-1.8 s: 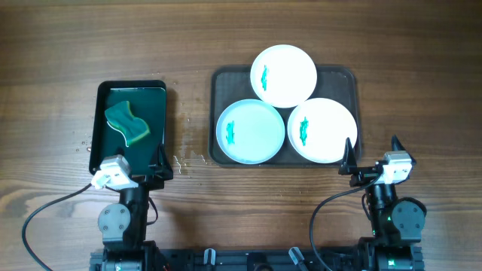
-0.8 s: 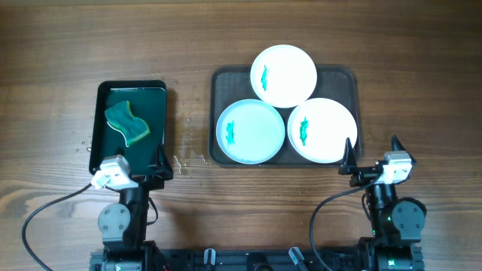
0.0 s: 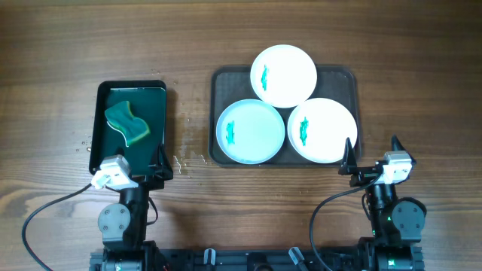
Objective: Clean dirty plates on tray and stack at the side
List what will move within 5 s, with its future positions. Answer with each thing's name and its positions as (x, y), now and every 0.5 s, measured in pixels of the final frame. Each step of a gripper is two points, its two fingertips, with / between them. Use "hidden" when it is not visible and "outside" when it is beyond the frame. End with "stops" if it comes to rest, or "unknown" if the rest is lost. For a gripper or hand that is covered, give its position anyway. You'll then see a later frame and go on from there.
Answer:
robot's left gripper: (121, 148)/(157, 141) (121, 148)/(157, 141) (128, 138)/(164, 139) (121, 123)/(162, 132) (82, 128)/(120, 105) (98, 134)/(123, 105) (112, 131)/(133, 104) (123, 127)/(133, 114) (120, 129)/(135, 112) (123, 123)/(128, 117) (123, 121)/(123, 121)

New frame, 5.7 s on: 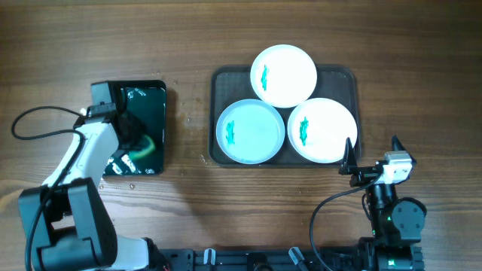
green sponge: (134, 140) (214, 120) (255, 122) (258, 130) stops
robot's left gripper: (131, 138)/(131, 138) (186, 92)/(186, 92) (264, 130)/(264, 129) (242, 122)/(261, 116) (216, 97)/(243, 83) (209, 97)/(241, 79) (209, 97)/(240, 79) (208, 99)/(240, 81) (204, 104)/(231, 88) (207, 108)/(233, 93) (229, 119)/(245, 112)
robot's right gripper: (350, 139)/(392, 137) (350, 139)/(392, 137) (350, 139)/(392, 137) (350, 139)/(392, 137) (350, 136)/(394, 132) (369, 156)/(417, 131) (319, 92)/(342, 86) (274, 118)/(294, 113) (275, 119)/(285, 116) (270, 123)/(278, 121) (274, 122)/(276, 121)

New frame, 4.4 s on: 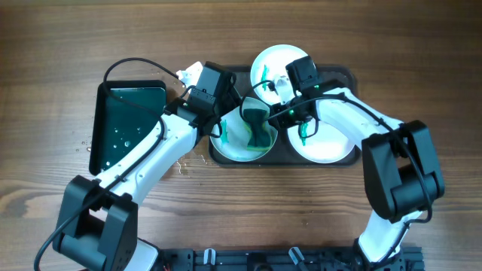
green sponge: (258, 129) (259, 129) (259, 129) (256, 130) (240, 132) (224, 126) (233, 125) hidden (144, 110) (136, 121) (136, 125)
light blue plate: (244, 129) (245, 129) (245, 129) (245, 129) (243, 128) (243, 128) (243, 128) (248, 126) (257, 115) (253, 109) (253, 105)
robot's left gripper: (206, 107)/(232, 92) (227, 116)/(242, 109) (245, 130)/(263, 126) (249, 133)/(262, 130) (235, 133)/(235, 133) (220, 120)/(220, 120) (229, 125)/(229, 125) (207, 102)/(207, 102) (136, 105)/(136, 105) (126, 120)/(127, 119) (124, 126)/(142, 109)
robot's right gripper: (270, 123)/(278, 120) (274, 122)/(276, 121) (274, 122)/(276, 121) (274, 122)/(276, 121) (273, 123)/(275, 122) (273, 122)/(275, 122) (273, 122)/(274, 122) (277, 114)/(277, 114) (286, 98)/(286, 98) (280, 93)/(280, 93) (266, 86)/(266, 86)

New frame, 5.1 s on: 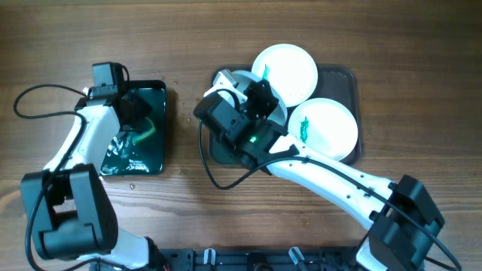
light blue plate: (253, 105) (249, 115) (277, 84) (341, 64) (364, 72) (387, 80) (396, 84) stops
white plate: (285, 75) (285, 75) hidden (285, 75) (285, 75) (285, 75) (283, 76) (281, 78) (279, 80) (270, 97) (260, 113)
robot's left gripper: (124, 126)/(142, 109) (107, 112)/(134, 85) (107, 112)/(134, 85) (107, 113)/(134, 87) (107, 113)/(134, 87) (107, 113)/(134, 87) (108, 117)/(135, 91) (108, 117)/(135, 90) (108, 116)/(134, 91) (111, 119)/(135, 96) (118, 125)/(142, 102)
robot's right gripper: (265, 81)/(265, 81) (254, 89)/(254, 89) (286, 72)/(286, 72) (417, 68)/(418, 68) (426, 96)/(430, 99) (421, 34)/(448, 48) (300, 70)/(326, 59) (301, 70)/(316, 62) (306, 71)/(307, 71) (283, 106)/(283, 106) (274, 106)/(282, 103)

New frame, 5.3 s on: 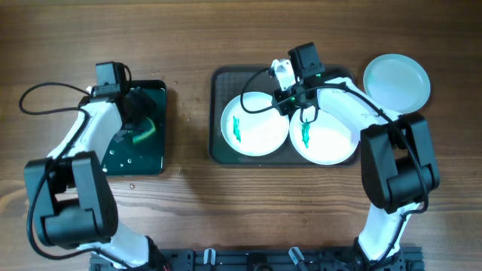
green sponge: (136, 124) (137, 125) (138, 125) (163, 117) (189, 114) (204, 117) (219, 120) (209, 106) (200, 92) (129, 126) (127, 132)
white plate: (255, 123) (255, 123) (254, 123) (249, 120) (244, 118) (241, 118) (238, 119) (238, 119) (238, 119) (252, 100) (258, 95)
robot's left gripper: (123, 128)/(147, 106) (129, 125)/(145, 111) (132, 123)/(140, 116) (142, 113)/(143, 113) (235, 102)/(235, 102) (244, 113)/(244, 113) (215, 105)/(215, 105) (220, 121)/(221, 121) (196, 89)/(196, 89) (122, 122)/(122, 122) (112, 137)/(135, 111)
robot's right gripper: (273, 105)/(281, 101) (273, 105)/(281, 101) (276, 108)/(279, 106) (274, 106)/(274, 106) (270, 108)/(270, 108) (270, 108)/(270, 108) (266, 110)/(266, 110) (266, 110)/(266, 110) (267, 109)/(267, 109) (278, 82)/(279, 81) (281, 67)/(281, 67)

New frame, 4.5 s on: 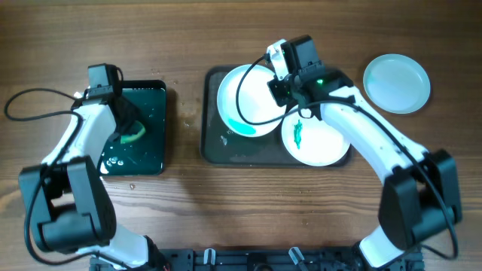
white plate: (252, 100) (258, 95) (306, 85) (354, 74) (403, 64) (395, 70) stops
robot's left gripper: (122, 122)/(122, 122) (112, 137)/(135, 111) stops
robot's right gripper: (278, 82)/(279, 81) (281, 67)/(281, 67) (286, 57)/(286, 56) (370, 57)/(370, 57) (434, 80)/(434, 80) (422, 89)/(427, 93) (411, 59)/(419, 63) (398, 57)/(405, 61) (377, 55)/(385, 58) (287, 54)/(302, 51) (284, 46)/(300, 43)

